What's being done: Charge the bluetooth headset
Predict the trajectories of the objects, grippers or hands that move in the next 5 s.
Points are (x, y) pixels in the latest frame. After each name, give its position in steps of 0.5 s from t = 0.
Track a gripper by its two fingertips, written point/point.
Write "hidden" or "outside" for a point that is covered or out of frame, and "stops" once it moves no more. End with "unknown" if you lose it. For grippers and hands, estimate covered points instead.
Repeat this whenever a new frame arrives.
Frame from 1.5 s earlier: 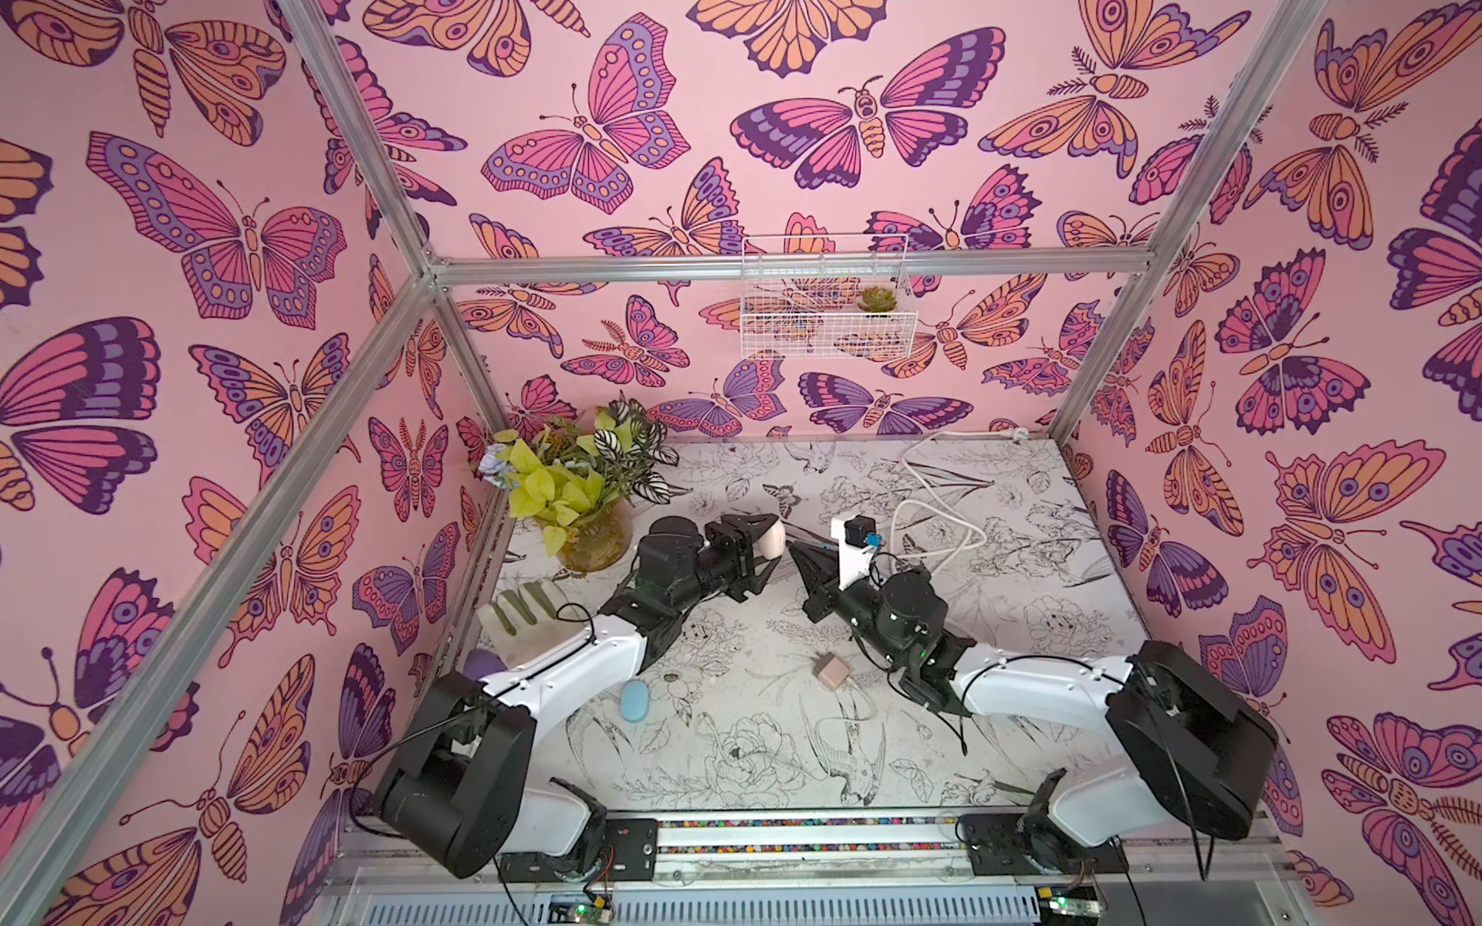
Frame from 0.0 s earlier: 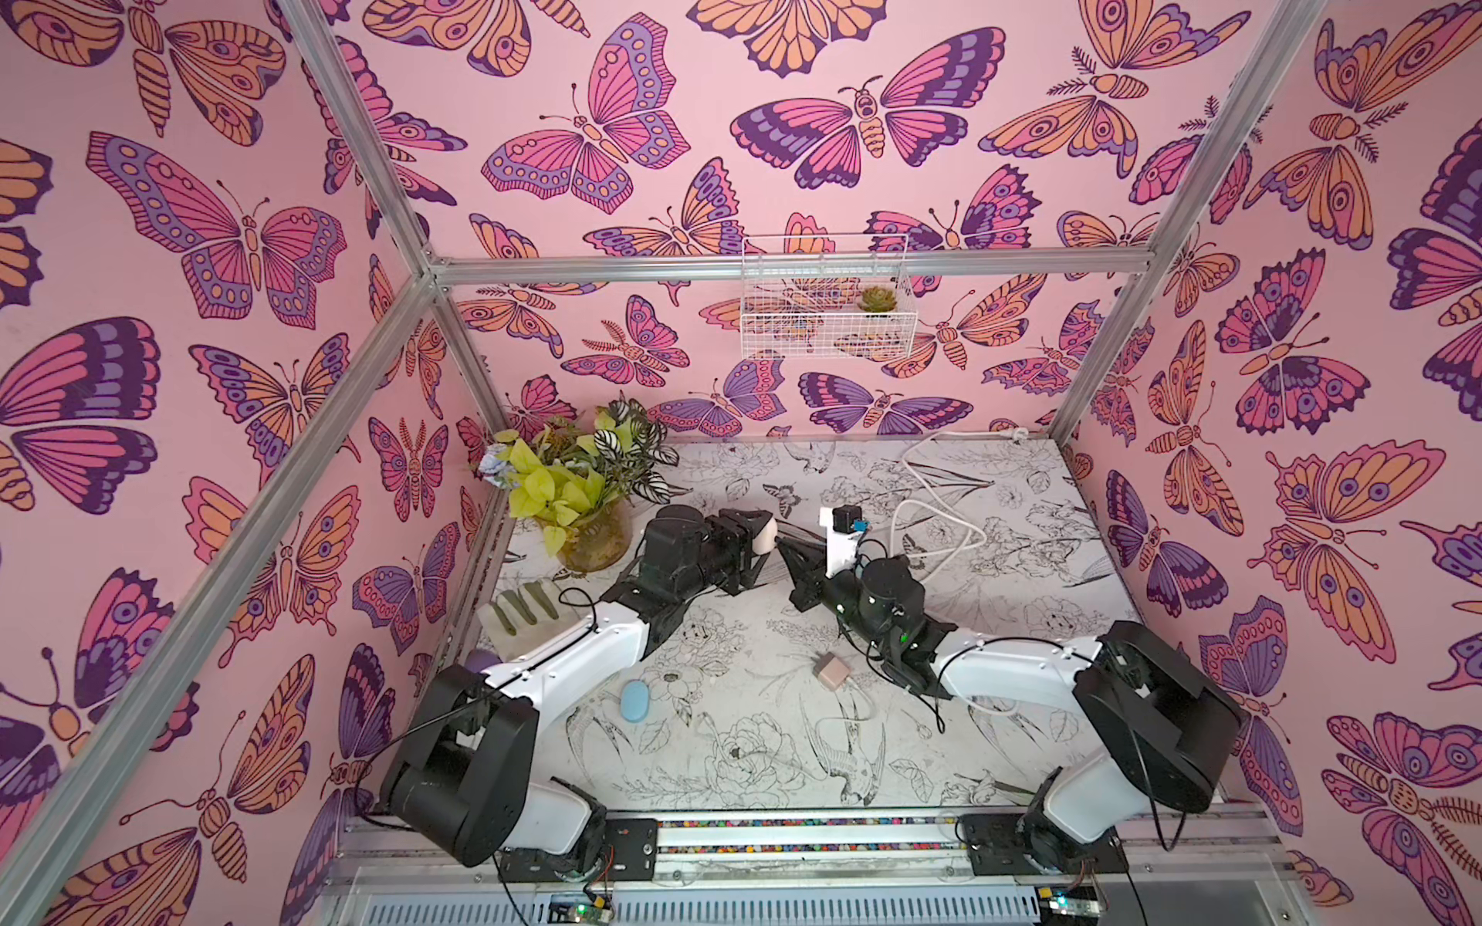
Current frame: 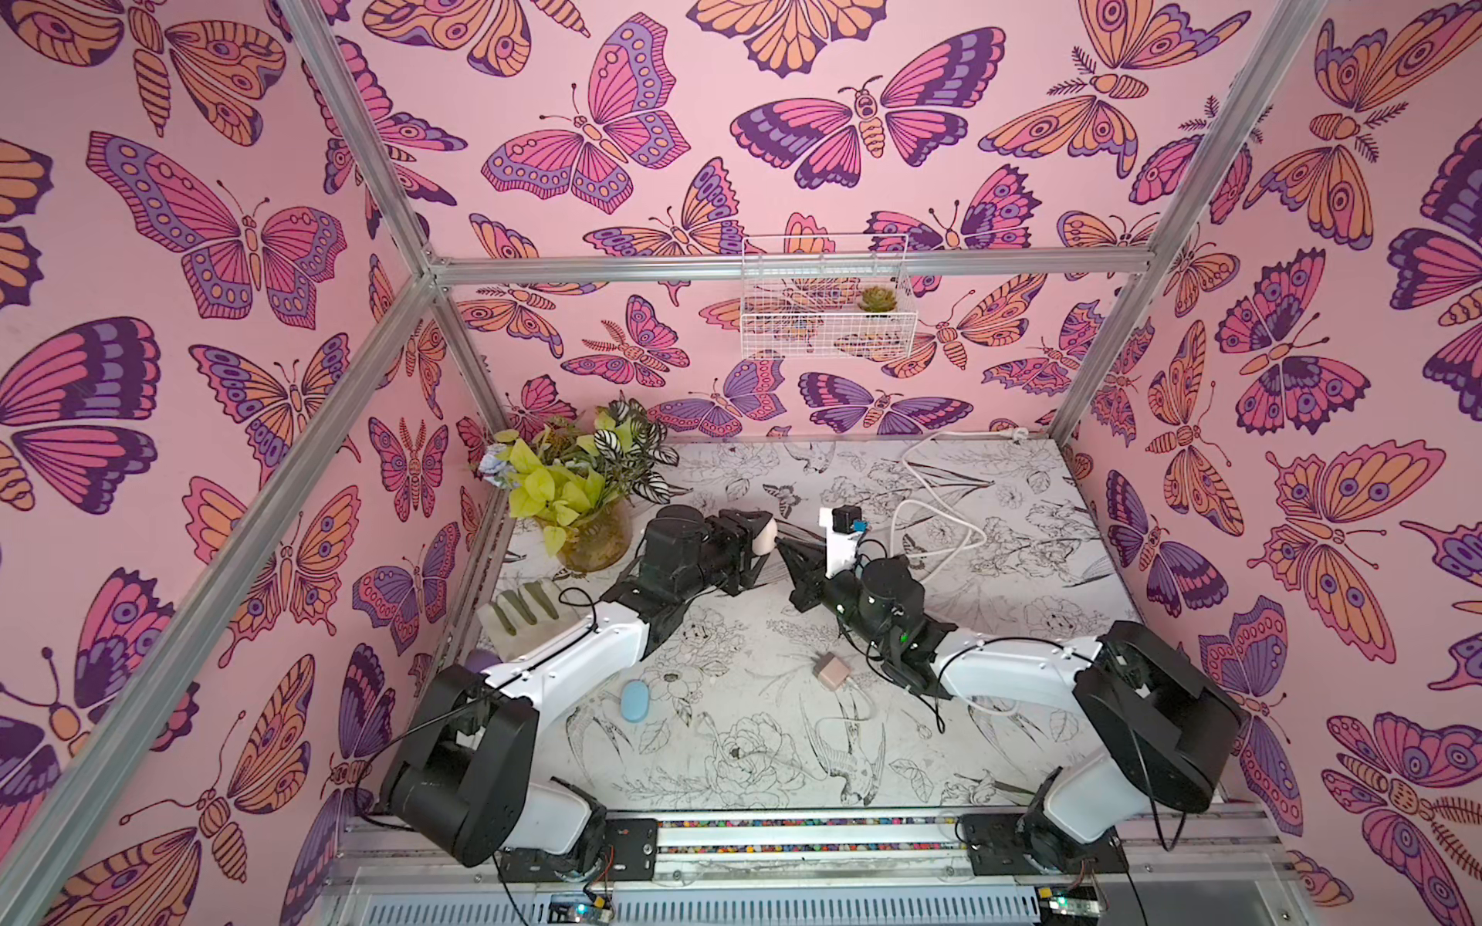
pink earbud case: (764, 535) (745, 552) (727, 569) (713, 582) (705, 589) (704, 595) (704, 595) (704, 595) (704, 595) hidden hidden
black charging cable: (817, 553) (808, 579) (798, 605) (794, 623) stops
robot's left gripper: (772, 552)/(775, 519) (744, 570)/(747, 536) (728, 580)/(734, 546) (704, 592)/(715, 559) (703, 601)/(717, 570) (698, 613)/(714, 583) (696, 618)/(715, 586) (691, 618)/(716, 581) (690, 602)/(718, 570) (732, 623)/(767, 606) (729, 670)/(766, 658)
robot's right gripper: (777, 545)/(780, 544) (762, 561)/(769, 557) (781, 590)/(801, 580) (813, 620)/(837, 607) (827, 638)/(852, 626) (829, 642)/(853, 631) (830, 642)/(854, 631) (834, 639)/(859, 629) (841, 638)/(873, 629) (848, 636)/(884, 629) (832, 667)/(866, 655)

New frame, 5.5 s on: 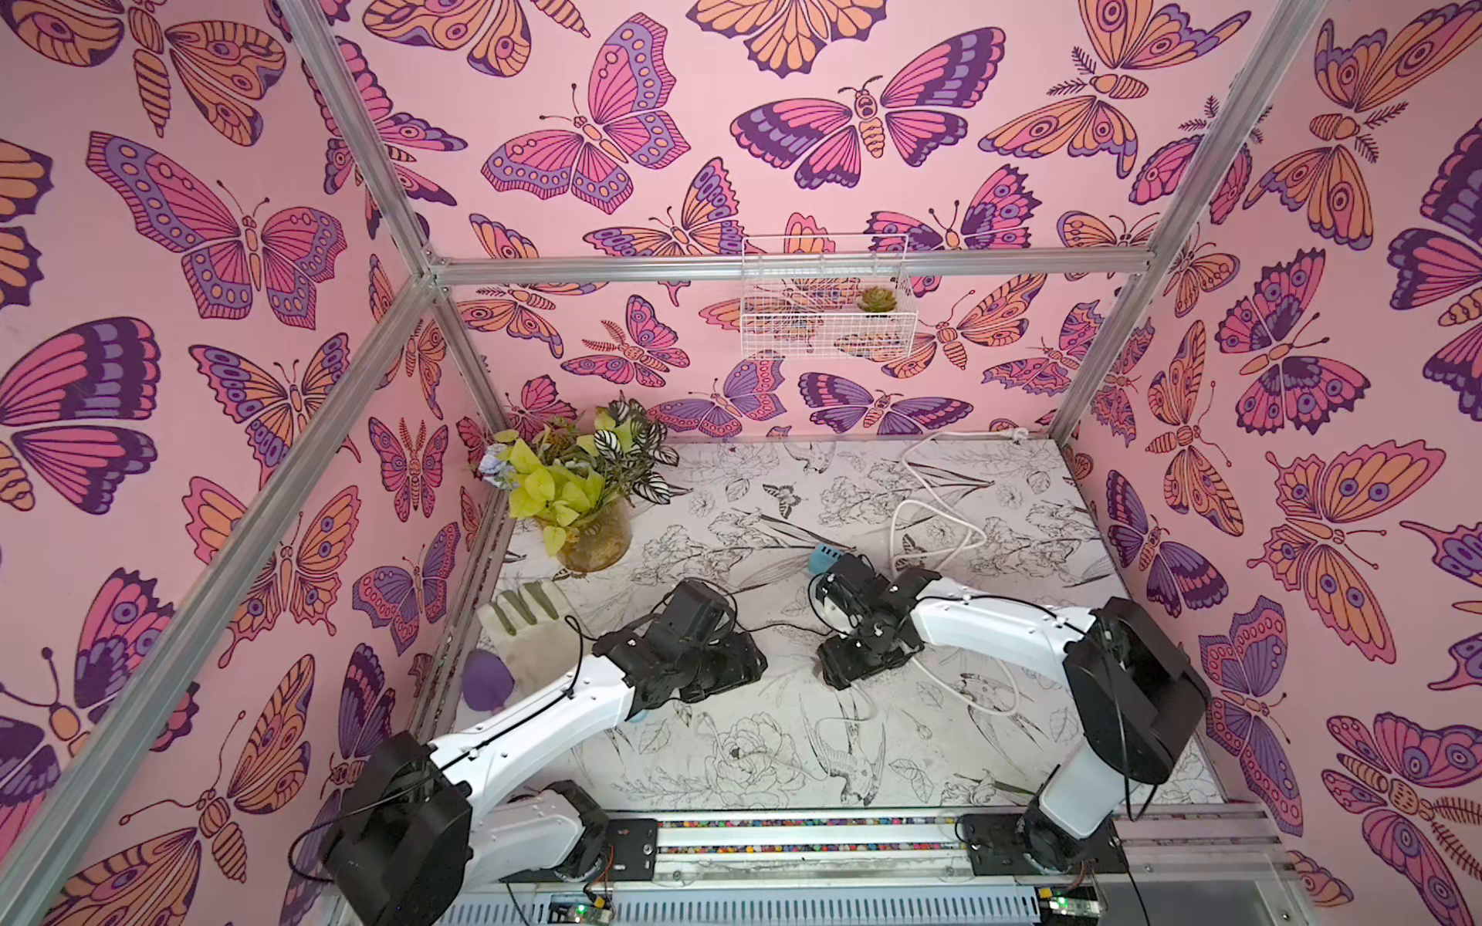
pink charger plug: (831, 671) (831, 671) (831, 671) (829, 662) (819, 640) (814, 633) (812, 628) (808, 623) (805, 620) stops
robot's left gripper: (729, 677)/(766, 663) (732, 680)/(768, 666) (732, 681)/(767, 667) (747, 668)/(776, 658) (776, 658)/(810, 652) (793, 644)/(821, 640) (802, 641)/(824, 638) (795, 637)/(819, 633) (790, 633)/(812, 629) (795, 631)/(808, 629) (799, 625)/(812, 622)
robot's right gripper: (827, 681)/(860, 666) (813, 677)/(844, 662) (815, 673)/(836, 664) (817, 655)/(839, 652) (806, 632)/(826, 636) (802, 618)/(821, 626) (798, 611)/(814, 622) stops

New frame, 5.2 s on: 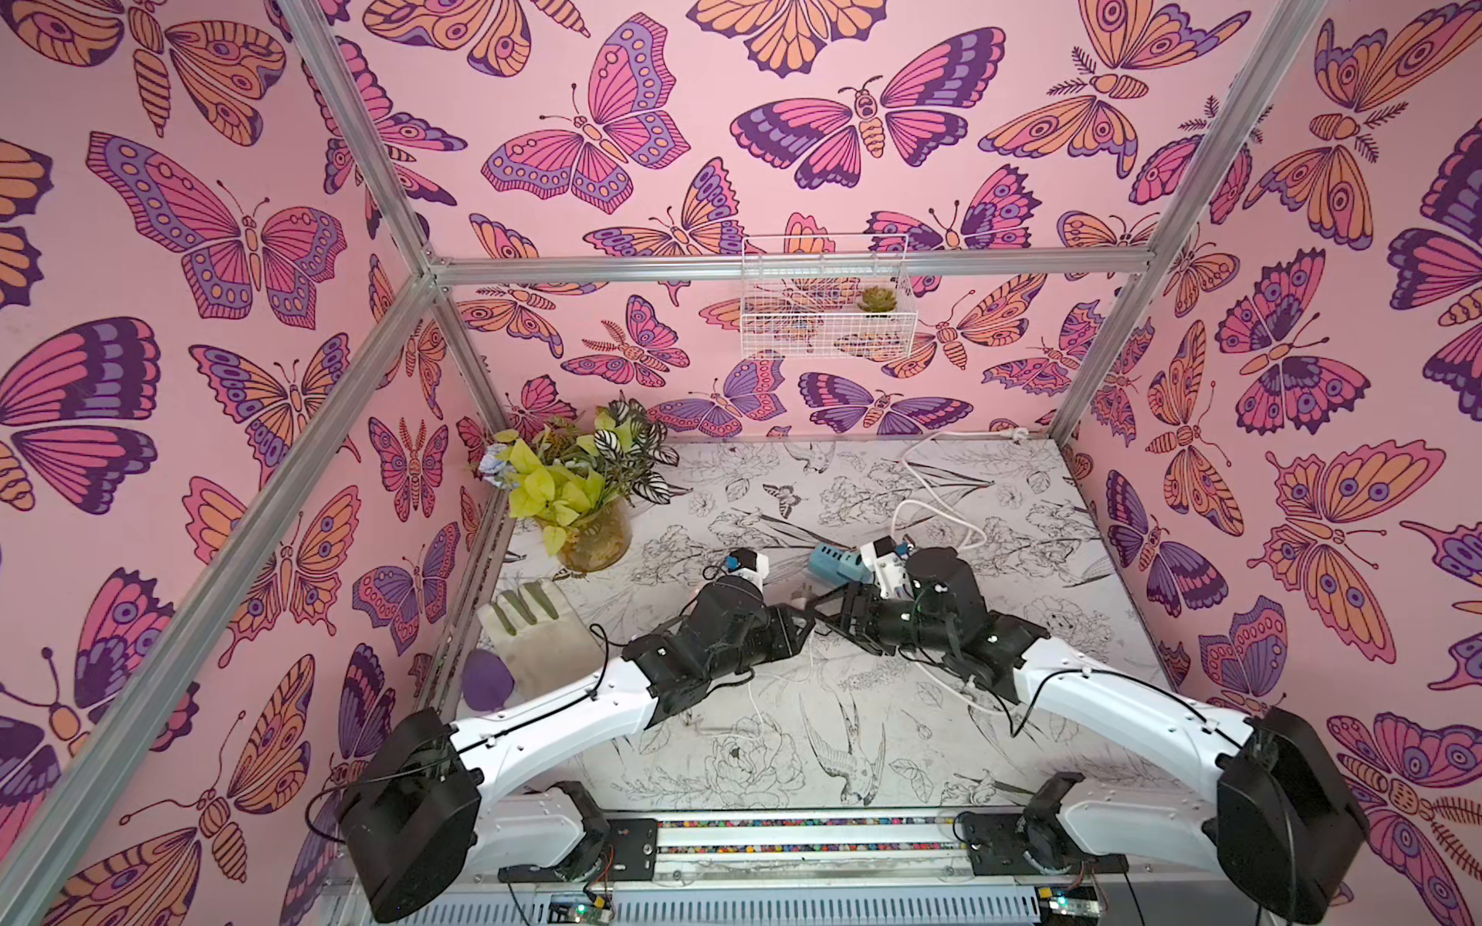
pink charger plug: (801, 611) (786, 592) (782, 587) (781, 586) (780, 586) (780, 586) (780, 587) (780, 589) (795, 594) (820, 600) (849, 607)
white charging cable: (922, 662) (822, 638) (786, 638) (765, 639) (761, 638) (757, 635) (755, 633) (755, 631) (768, 631) (792, 629) (816, 617)
robot's left gripper: (799, 623)/(812, 619) (783, 605)/(792, 598) (769, 601)/(776, 590) (773, 601)/(781, 590) (773, 604)/(781, 593) (774, 604)/(781, 593) (775, 604)/(782, 593) (775, 606)/(786, 588) (761, 606)/(778, 579) (735, 622)/(753, 609) (750, 645)/(784, 643)
robot's right gripper: (807, 607)/(826, 621) (827, 616)/(849, 621) (819, 642)/(846, 612) (803, 644)/(822, 602) (779, 631)/(797, 590) (773, 609)/(788, 580) (771, 605)/(787, 575) (777, 596)/(786, 579) (794, 602)/(804, 585) (823, 618)/(834, 602) (843, 628)/(855, 613)

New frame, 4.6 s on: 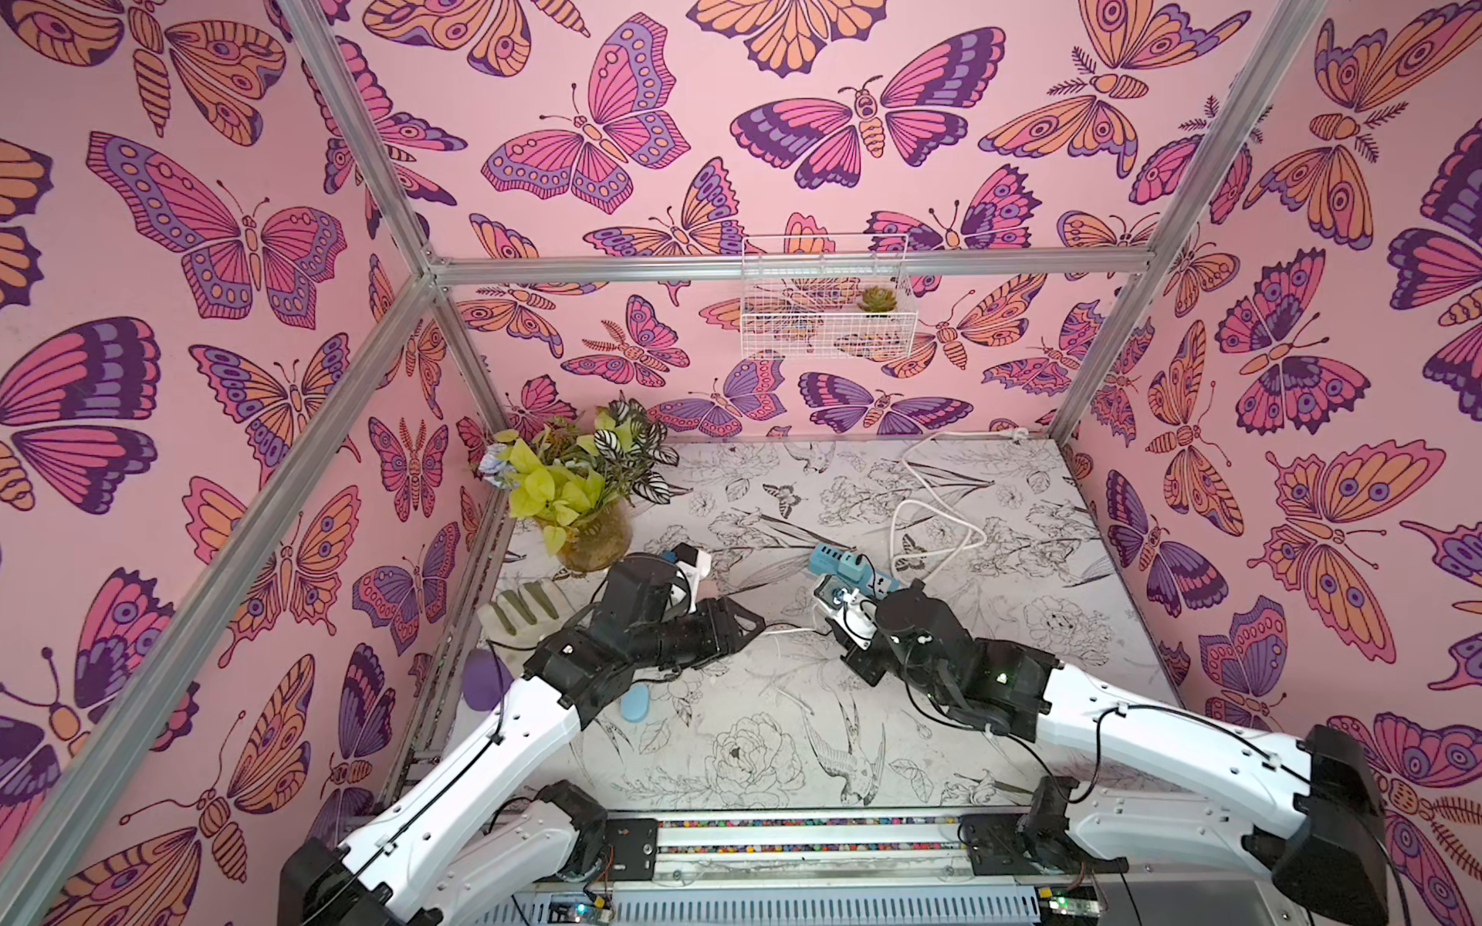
pink charger plug: (827, 602) (857, 609) (861, 611) (860, 611) (863, 606) (901, 572) (906, 556) (892, 568) (884, 575) stops
white charging cable: (799, 627) (822, 613) (831, 609) (834, 608) (836, 607) (858, 595) (867, 589) (865, 603) stops
robot's left gripper: (742, 634)/(764, 624) (754, 637)/(789, 639) (782, 626)/(816, 636) (794, 596)/(825, 606) (808, 592)/(810, 593) (800, 622)/(802, 622) (818, 629)/(819, 630) stops
robot's right gripper: (828, 620)/(840, 604) (852, 625)/(865, 611) (858, 627)/(870, 614) (854, 630)/(865, 618) (857, 623)/(869, 611) (895, 584)/(908, 576) (904, 561)/(916, 553) (889, 582)/(900, 573) (879, 587)/(889, 577) stops

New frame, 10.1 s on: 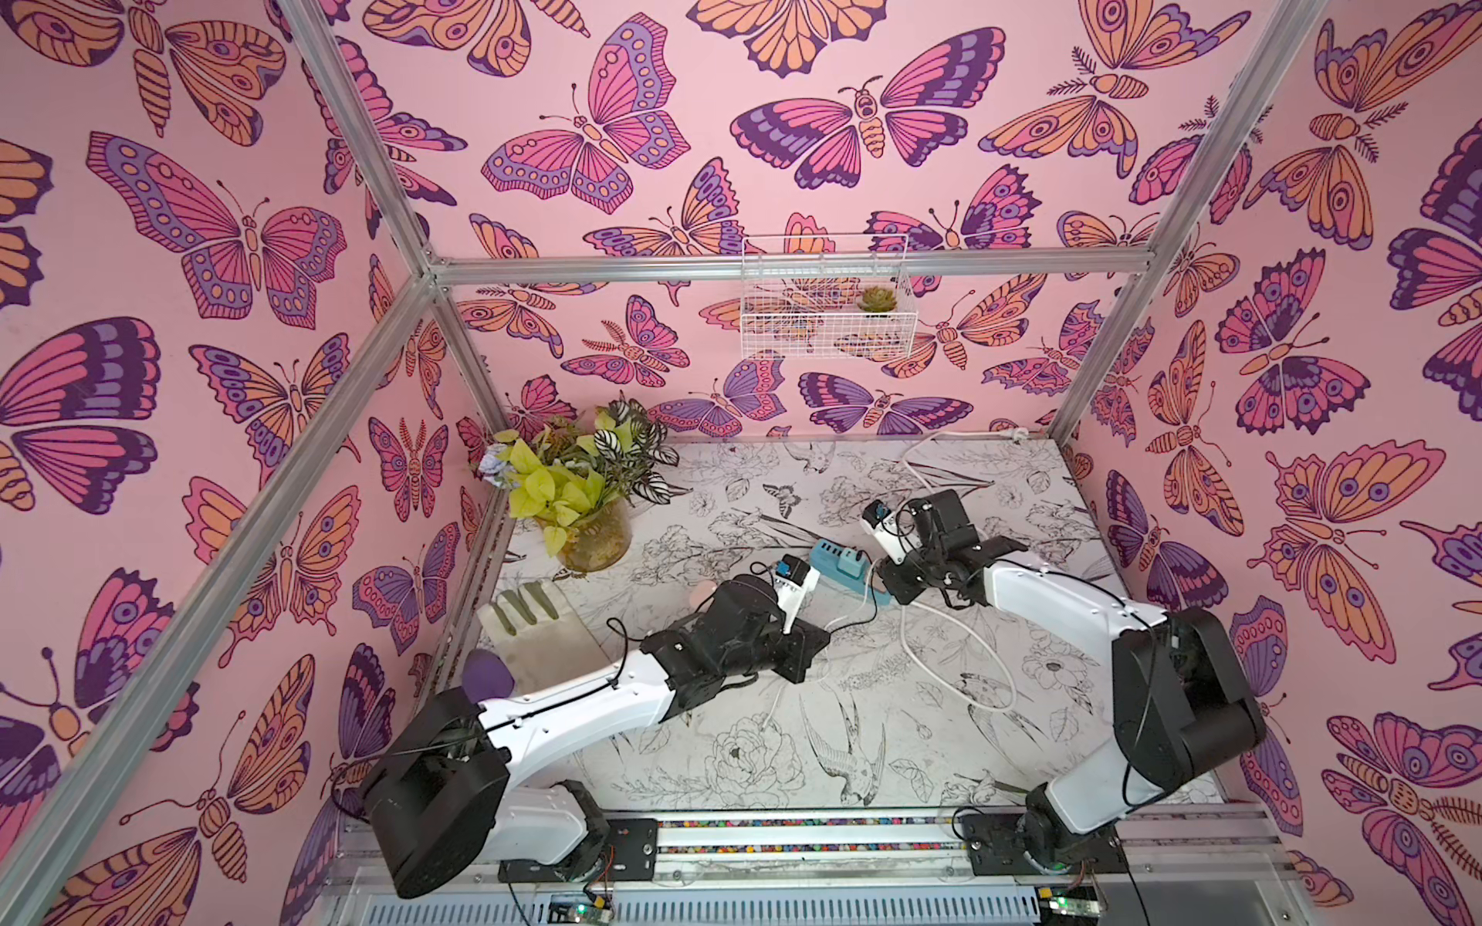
robot's left gripper: (828, 638)/(829, 638) (829, 636)/(830, 636) (828, 628)/(830, 629) (830, 611)/(831, 611) (834, 611)/(835, 611) (836, 599)/(837, 599) (831, 589)/(831, 588) (811, 584)/(824, 578) (769, 602)/(789, 599) (772, 648)/(803, 656) (797, 648)/(822, 659)
robot's right gripper: (881, 577)/(888, 571) (884, 597)/(900, 585) (912, 589)/(935, 578) (851, 677)/(873, 658) (811, 685)/(835, 668) (801, 673)/(818, 662) (799, 669)/(819, 656) (807, 660)/(808, 659) (817, 647)/(819, 646) (822, 630)/(823, 630) (827, 622)/(828, 624)

